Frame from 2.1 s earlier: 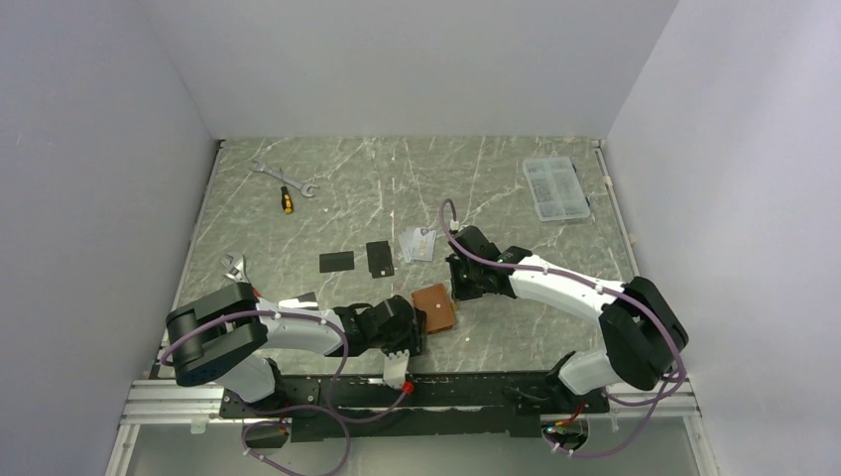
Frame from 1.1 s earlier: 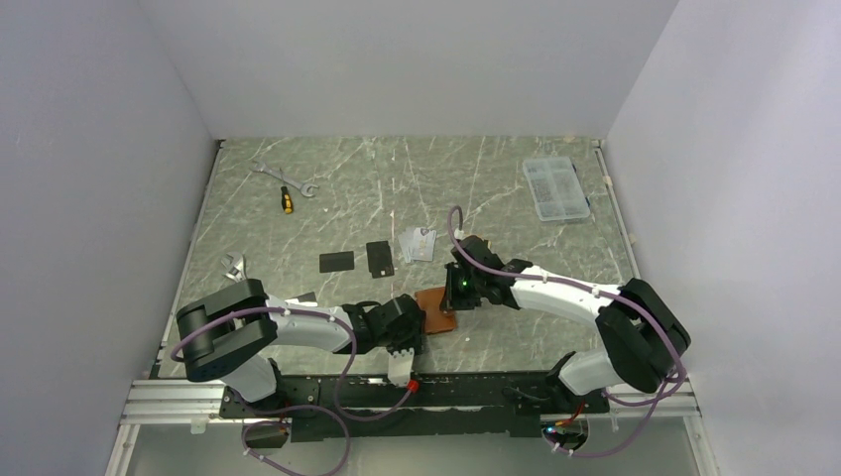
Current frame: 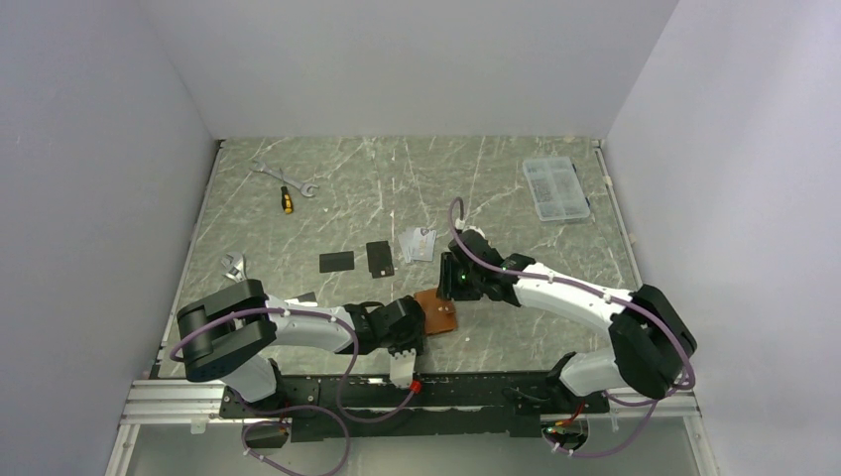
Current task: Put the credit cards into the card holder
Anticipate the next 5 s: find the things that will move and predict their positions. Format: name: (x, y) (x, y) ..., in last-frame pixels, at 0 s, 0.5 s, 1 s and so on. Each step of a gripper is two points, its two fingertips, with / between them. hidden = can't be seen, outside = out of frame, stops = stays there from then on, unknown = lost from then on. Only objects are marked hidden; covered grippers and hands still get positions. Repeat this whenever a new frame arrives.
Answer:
robot's left gripper: (422, 317)/(419, 318) (422, 317)/(419, 318) (422, 317)/(419, 318) (421, 318)/(418, 319) (421, 318)/(418, 319) (420, 318)/(418, 319) (420, 319)/(418, 319) (420, 319)/(418, 320) (420, 320)/(418, 321) (420, 320)/(418, 320) (420, 311)/(401, 321)
robot's right gripper: (438, 294)/(453, 294) (440, 309)/(454, 306) (447, 304)/(449, 304) (448, 299)/(448, 299) (439, 306)/(439, 306) (437, 305)/(437, 305) (436, 305)/(437, 305) (437, 306)/(437, 306) (437, 309)/(437, 309) (434, 313)/(434, 313) (435, 317)/(435, 317)

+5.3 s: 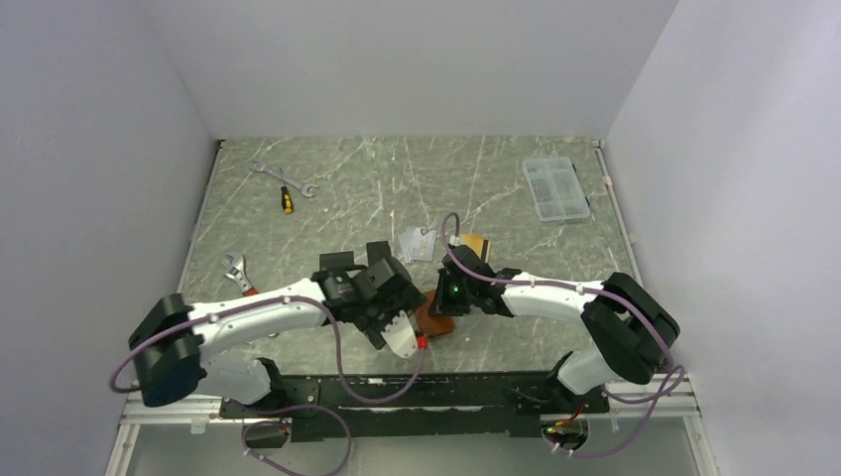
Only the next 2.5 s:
robot's left gripper: (402, 282)/(376, 310) (310, 217)/(330, 250) (274, 216)/(306, 234) (279, 245)/(311, 257) (281, 237)/(313, 247) (277, 233)/(312, 243)
robot's right gripper: (435, 317)/(435, 317) (416, 306)/(439, 310) (377, 220)/(417, 219) (518, 240)/(556, 246) (546, 231)/(581, 244) (545, 229)/(580, 240)

